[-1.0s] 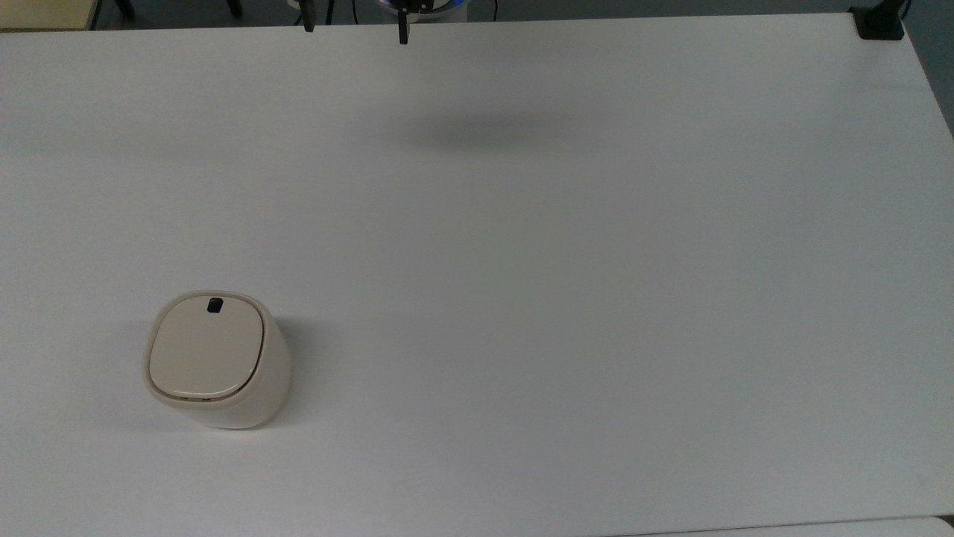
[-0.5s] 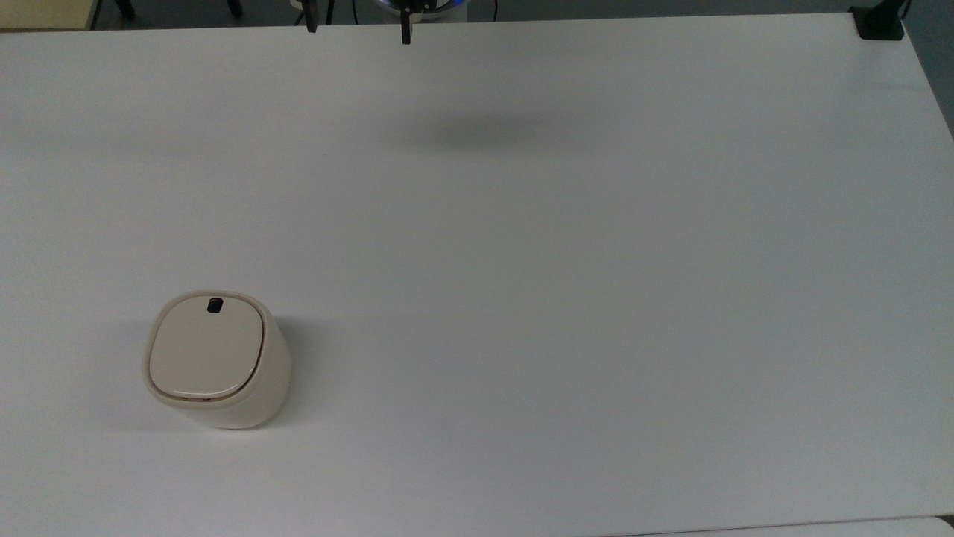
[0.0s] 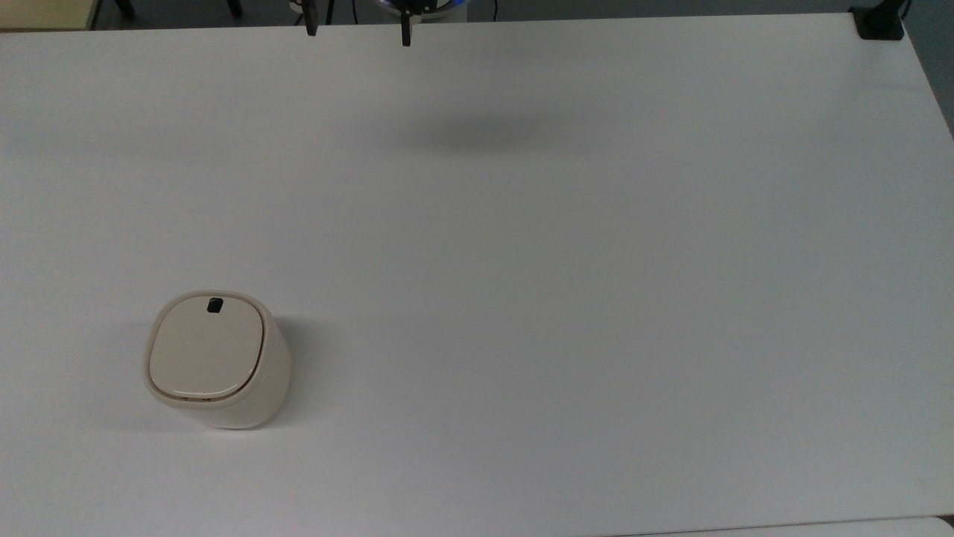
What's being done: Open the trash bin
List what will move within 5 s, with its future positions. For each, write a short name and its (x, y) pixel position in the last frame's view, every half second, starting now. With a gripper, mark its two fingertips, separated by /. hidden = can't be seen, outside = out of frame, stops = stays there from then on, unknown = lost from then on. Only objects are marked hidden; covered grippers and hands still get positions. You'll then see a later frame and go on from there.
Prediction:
gripper: (317, 32)/(402, 41) (256, 110)/(341, 129) (197, 236)/(224, 260) (209, 311)/(210, 312) (214, 325)/(214, 326) (184, 287)/(185, 288) (234, 205)/(234, 205) (334, 95)/(335, 95) (372, 70)/(372, 71) (363, 63)/(409, 71) (340, 53)/(422, 65)

